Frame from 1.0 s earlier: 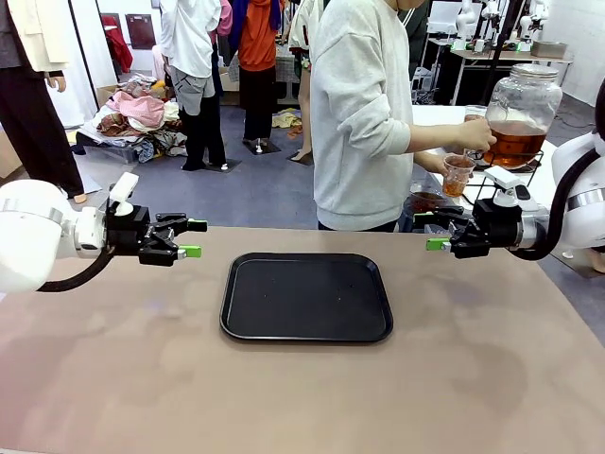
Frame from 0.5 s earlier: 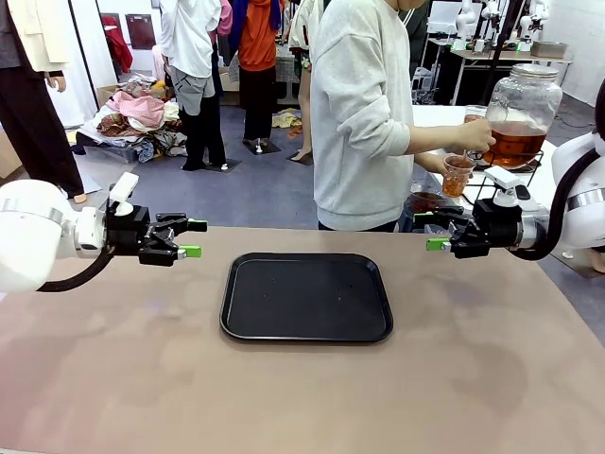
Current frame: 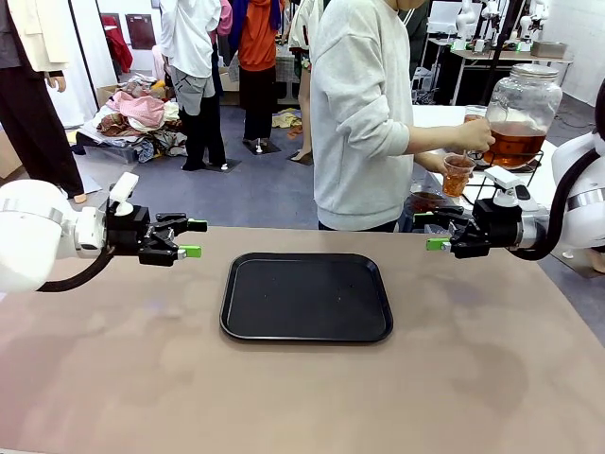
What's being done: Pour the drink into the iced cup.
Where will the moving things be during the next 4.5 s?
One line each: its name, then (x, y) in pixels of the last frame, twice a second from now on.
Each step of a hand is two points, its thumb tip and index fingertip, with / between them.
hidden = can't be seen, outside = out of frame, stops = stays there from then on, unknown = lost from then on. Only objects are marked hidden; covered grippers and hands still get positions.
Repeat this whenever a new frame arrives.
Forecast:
clear plastic cup of iced drink: (458, 175) (457, 175) (452, 174) (448, 163) (448, 142) (465, 140) (470, 143) stops
human hand on the left: (486, 126)/(492, 131) (483, 124)/(490, 132) (475, 128)/(481, 134) (464, 137)/(471, 143) (446, 155)/(454, 162) (419, 178)/(425, 185) (410, 185)/(414, 191) (393, 194)/(398, 200) (381, 203)/(387, 211) (376, 211)/(380, 221)
human hand on the right: (447, 172)/(469, 166) (445, 172)/(468, 166) (441, 170)/(463, 165) (438, 157)/(458, 152) (440, 133)/(459, 126) (461, 136)/(478, 127) (466, 140)/(477, 136) (446, 145)/(452, 142) outside outside

